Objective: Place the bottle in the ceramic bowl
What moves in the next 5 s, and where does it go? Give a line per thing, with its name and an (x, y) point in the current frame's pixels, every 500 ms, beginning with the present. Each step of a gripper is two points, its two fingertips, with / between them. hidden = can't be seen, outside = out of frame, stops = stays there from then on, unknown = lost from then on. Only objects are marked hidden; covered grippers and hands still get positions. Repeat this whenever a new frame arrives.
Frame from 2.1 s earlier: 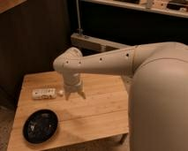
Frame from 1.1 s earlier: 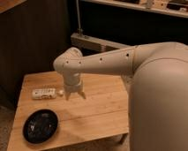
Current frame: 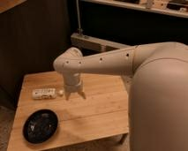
robot's right gripper: (66, 98)/(85, 96) (66, 94)/(84, 91) (68, 82)/(84, 78) (68, 80)/(83, 75) (65, 85)/(76, 75) (65, 88)/(72, 75) (64, 87)/(68, 73) (57, 83)/(54, 69) (54, 86)/(51, 73) (57, 93)/(56, 79) (55, 93)/(54, 80)

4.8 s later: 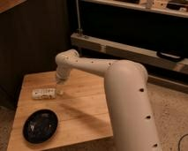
clear plastic bottle with white label: (46, 94) (46, 94) (46, 94) (46, 94) (46, 94) (46, 94) (44, 94) (44, 95) (48, 103) (44, 116) (46, 120)
robot's right gripper: (56, 93)/(56, 80) (54, 95)/(53, 82) (50, 99)/(50, 86) (48, 99)/(49, 86) (49, 100)/(49, 87) (48, 98)/(48, 91) (46, 93)/(46, 92) (47, 93)/(47, 92) (52, 99)/(52, 98) (49, 112)/(48, 111) (50, 121)/(48, 116)

